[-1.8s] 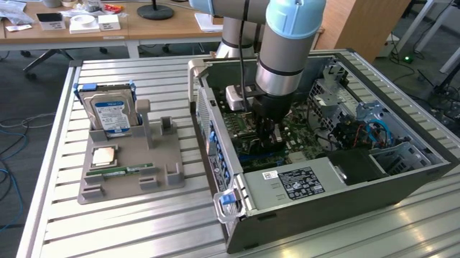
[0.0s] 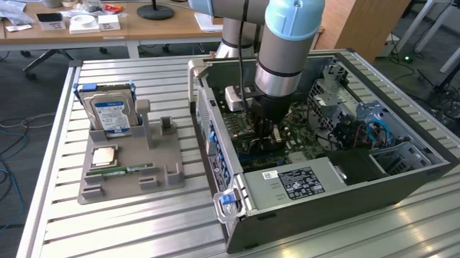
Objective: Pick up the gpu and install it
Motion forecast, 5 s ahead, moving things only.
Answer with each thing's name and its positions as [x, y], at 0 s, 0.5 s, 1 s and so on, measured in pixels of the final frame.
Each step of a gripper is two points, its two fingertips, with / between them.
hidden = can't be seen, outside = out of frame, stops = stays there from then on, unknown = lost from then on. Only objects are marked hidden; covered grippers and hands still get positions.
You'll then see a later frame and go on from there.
gripper: [258, 142]/[260, 148] [257, 138]/[262, 151] [256, 136]/[263, 152] [257, 135]/[263, 150] [258, 132]/[264, 147] [259, 128]/[266, 144] [260, 122]/[268, 138] [262, 117]/[269, 133] stops

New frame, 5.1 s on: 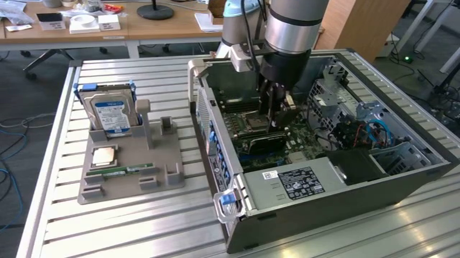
gripper: [263, 113]/[271, 130] [263, 113]/[271, 129] [263, 113]/[271, 129] [263, 113]/[271, 129] [263, 113]/[271, 129] [266, 122]/[266, 122] [266, 122]/[266, 123] [265, 125]/[266, 125] stops

